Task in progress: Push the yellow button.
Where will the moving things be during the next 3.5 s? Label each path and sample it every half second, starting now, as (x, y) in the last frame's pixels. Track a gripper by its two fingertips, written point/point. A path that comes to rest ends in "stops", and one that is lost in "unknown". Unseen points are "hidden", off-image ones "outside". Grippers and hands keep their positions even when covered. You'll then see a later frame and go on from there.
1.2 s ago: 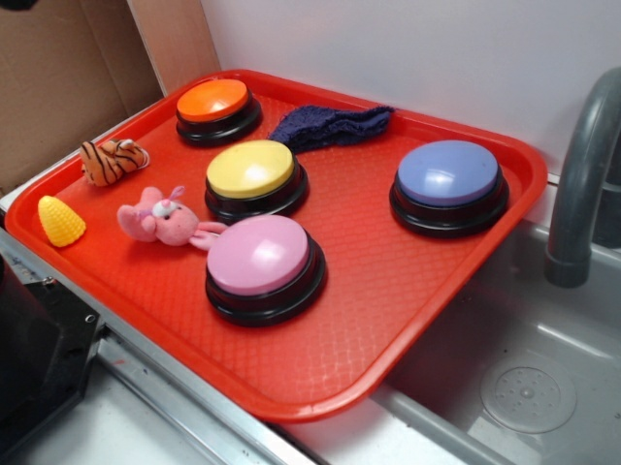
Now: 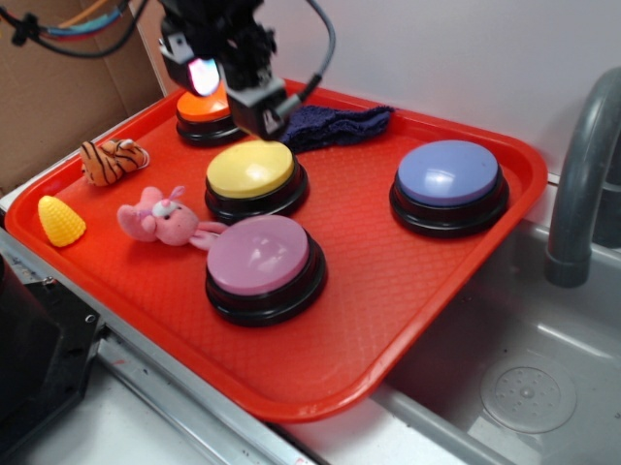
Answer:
robot's right gripper: (214, 99)/(267, 131) (207, 135)/(260, 159) (227, 152)/(280, 174) (188, 111)/(241, 135) (166, 74)/(219, 94) (143, 67)/(198, 89) (139, 61)/(192, 80) (131, 51)/(185, 69)

